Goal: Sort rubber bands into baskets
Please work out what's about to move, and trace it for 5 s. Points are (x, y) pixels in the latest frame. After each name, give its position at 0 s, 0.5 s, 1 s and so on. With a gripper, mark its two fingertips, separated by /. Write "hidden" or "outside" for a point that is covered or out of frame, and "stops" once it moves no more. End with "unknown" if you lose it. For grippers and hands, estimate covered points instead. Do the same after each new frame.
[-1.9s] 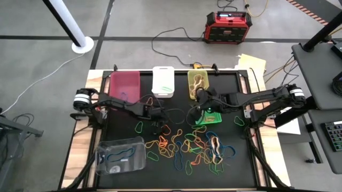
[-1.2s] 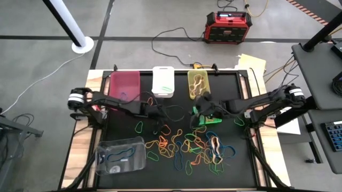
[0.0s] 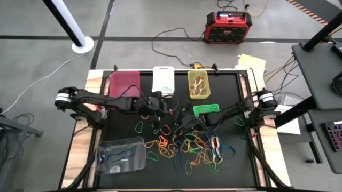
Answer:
small orange rubber band: (166, 130) (166, 130) (166, 130) (166, 130) (166, 130) (166, 130) (166, 130) (167, 130) (170, 126) (171, 124) (169, 120)
left gripper: (171, 114)/(170, 109) (167, 115)/(167, 110) (163, 117)/(163, 111) (161, 120)/(161, 114) (160, 124)/(160, 119) (161, 128)/(161, 122) (163, 131)/(164, 125) (164, 129)/(164, 127) (166, 123)/(166, 121) (168, 119)/(168, 117) (169, 117)/(169, 116)
right gripper: (175, 127)/(174, 123) (188, 126)/(187, 121) (201, 125)/(199, 120) (201, 126)/(199, 121) (197, 128)/(195, 123) (197, 128)/(194, 124) (197, 128)/(194, 124) (197, 128)/(194, 123) (188, 124)/(187, 116) (178, 125)/(177, 118) (176, 121)/(176, 115)

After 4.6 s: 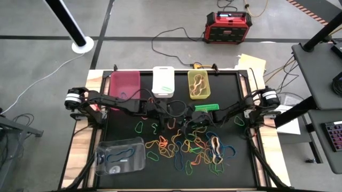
small orange rubber band: (171, 123) (169, 119) (171, 120) (175, 119) (192, 118) (201, 117) (203, 116) (204, 115) (204, 115) hidden hidden
left gripper: (169, 118)/(169, 117) (169, 117)/(169, 115) (169, 117)/(169, 116) (169, 119)/(169, 113) (163, 119)/(163, 113) (161, 123)/(162, 116) (166, 135)/(168, 129) (172, 142)/(174, 137) (175, 142)/(176, 140) (169, 133)/(170, 131) (162, 122)/(162, 120)
right gripper: (176, 125)/(175, 118) (176, 121)/(176, 114) (173, 122)/(173, 116) (175, 119)/(175, 117) (191, 118)/(191, 116) (201, 117)/(201, 115) (202, 122)/(201, 117) (201, 134)/(198, 128) (200, 136)/(197, 131) (198, 135)/(196, 130) (197, 133)/(194, 128)

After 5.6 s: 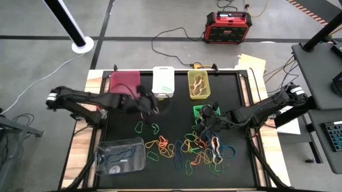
yellow rubber band: (154, 110) hidden hidden hidden hidden (146, 80) (142, 83) (145, 90) (144, 89) (139, 76) (139, 78)
left gripper: (153, 108)/(153, 107) (134, 89)/(134, 87) (133, 85)/(133, 83) (142, 75)/(142, 73) (146, 72)/(146, 70) (144, 76)/(144, 75) (139, 79)/(139, 77) (144, 86)/(144, 84) (142, 84)/(142, 83) (136, 77)/(136, 76) (136, 79)/(136, 78)
right gripper: (196, 132)/(193, 127) (194, 123)/(192, 118) (192, 109)/(191, 104) (192, 105)/(191, 99) (192, 103)/(192, 98) (192, 101)/(192, 96) (193, 100)/(192, 94) (193, 100)/(192, 94) (193, 100)/(192, 94) (194, 93)/(194, 87) (196, 92)/(196, 86)

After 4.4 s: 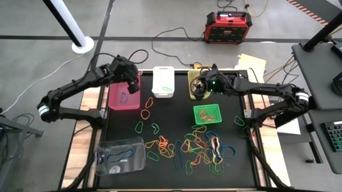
yellow rubber band: (139, 76) (139, 78) (140, 88) (141, 99) hidden hidden hidden hidden (130, 85) stops
left gripper: (136, 77)/(136, 75) (136, 79)/(136, 78) (137, 89)/(137, 87) (139, 99)/(139, 98) (134, 91)/(134, 89) (130, 87)/(130, 84) (128, 86)/(126, 82) (126, 87)/(123, 83) (124, 93)/(121, 88) (123, 97)/(120, 93) (122, 94)/(121, 92)

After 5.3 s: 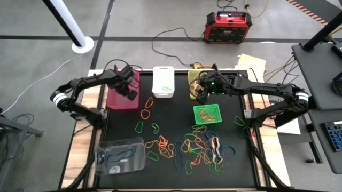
yellow rubber band: (153, 145) (153, 145) (153, 145) (153, 145) (153, 145) (153, 145) (153, 145) (153, 145) (154, 145) (155, 143) (156, 134)
small blue rubber band: hidden hidden (123, 133) (125, 146) (124, 153) stops
left gripper: (122, 91)/(121, 90) (123, 111)/(123, 110) (121, 132)/(122, 130) (123, 144)/(124, 142) (123, 144)/(127, 139) (135, 122)/(136, 116) (138, 110)/(138, 104) (138, 103)/(137, 97) (138, 100)/(137, 94) (140, 100)/(139, 95) (142, 104)/(142, 100)
right gripper: (197, 95)/(197, 90) (197, 95)/(197, 90) (197, 95)/(197, 90) (196, 96)/(196, 91) (193, 104)/(192, 99) (179, 121)/(178, 116) (161, 135)/(158, 130) (157, 140)/(154, 136) (156, 141)/(155, 139) (156, 139)/(155, 137) (157, 131)/(157, 129)

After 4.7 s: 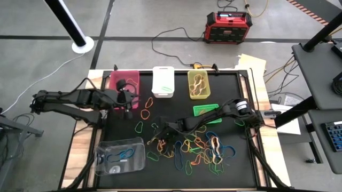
yellow rubber band: (155, 143) (156, 128) (156, 118) (157, 113) (154, 107) hidden hidden (121, 89) hidden hidden (123, 89)
left gripper: (141, 101)/(140, 95) (144, 107)/(143, 102) (149, 113)/(149, 107) (151, 109)/(151, 103) (151, 101)/(151, 98) (136, 90)/(136, 88) (123, 85)/(123, 84) (126, 89)/(122, 83) (143, 100)/(143, 93) (144, 106)/(144, 100) (144, 111)/(145, 105)
right gripper: (156, 138)/(154, 137) (159, 126)/(158, 124) (156, 111)/(156, 109) (155, 106)/(155, 104) (157, 96)/(160, 93) (162, 93)/(162, 87) (165, 94)/(163, 87) (166, 95)/(165, 89) (167, 111)/(166, 106) (167, 129)/(166, 124) (167, 143)/(165, 138)

